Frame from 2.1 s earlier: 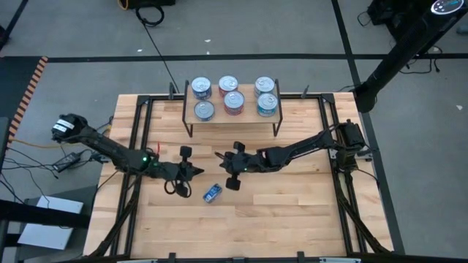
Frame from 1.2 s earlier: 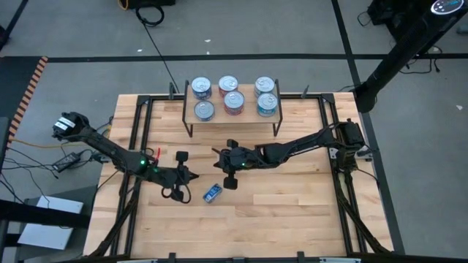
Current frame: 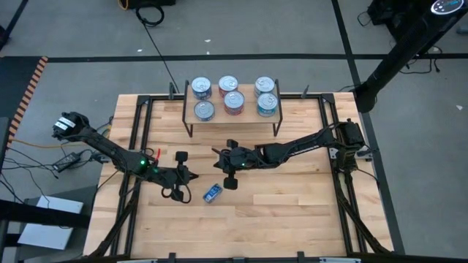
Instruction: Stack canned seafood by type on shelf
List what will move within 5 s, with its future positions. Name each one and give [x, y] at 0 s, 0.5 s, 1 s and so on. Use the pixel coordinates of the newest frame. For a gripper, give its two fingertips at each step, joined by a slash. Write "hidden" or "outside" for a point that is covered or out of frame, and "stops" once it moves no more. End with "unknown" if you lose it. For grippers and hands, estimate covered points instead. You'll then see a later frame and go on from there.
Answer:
blue seafood can: [212, 193] [212, 193] [212, 193] [212, 193] [212, 193] [212, 193] [212, 193] [212, 193] [212, 192] [213, 188] [211, 174]
robot's right gripper: [214, 167]/[214, 166] [214, 167]/[214, 166] [214, 167]/[214, 165] [214, 167]/[214, 165] [214, 166]/[214, 164] [215, 181]/[214, 173] [216, 196]/[212, 181] [211, 199]/[208, 184] [213, 198]/[210, 184] [213, 196]/[211, 185] [213, 184]/[212, 177]

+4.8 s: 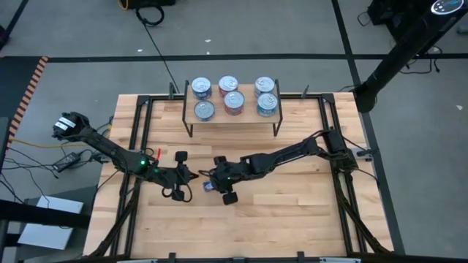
blue seafood can: [212, 185] [210, 159] [209, 133] [207, 107] [206, 107] [205, 107] [205, 106] [205, 105] [205, 106] [203, 105] [201, 104]
robot's left gripper: [199, 176]/[199, 177] [200, 173]/[200, 174] [199, 187]/[199, 188] stops
robot's right gripper: [212, 190]/[210, 183] [215, 167]/[214, 161] [204, 129]/[204, 123] [204, 112]/[205, 105] [203, 113]/[204, 105] [203, 116]/[206, 104] [201, 116]/[206, 103] [201, 117]/[205, 105] [213, 114]/[213, 113] [215, 112]/[215, 112] [211, 113]/[211, 113]

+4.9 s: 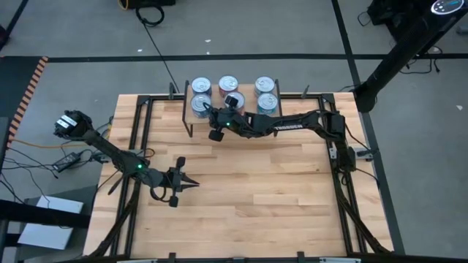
robot's left gripper: [199, 185]/[199, 186] [200, 183]/[200, 184] [201, 183]/[201, 183] [202, 181]/[202, 181] [205, 176]/[205, 176] [202, 163]/[202, 164] [191, 160]/[191, 160] [188, 155]/[188, 155] [187, 151]/[187, 151] [182, 147]/[182, 147] [182, 143]/[182, 144]
robot's right gripper: [212, 113]/[212, 112] [207, 129]/[207, 129] [205, 144]/[205, 144] [216, 145]/[216, 145] [252, 142]/[252, 142] [276, 145]/[276, 145] [279, 145]/[279, 145] [279, 147]/[279, 147] [284, 148]/[284, 148] [292, 147]/[292, 147] [293, 145]/[293, 145]

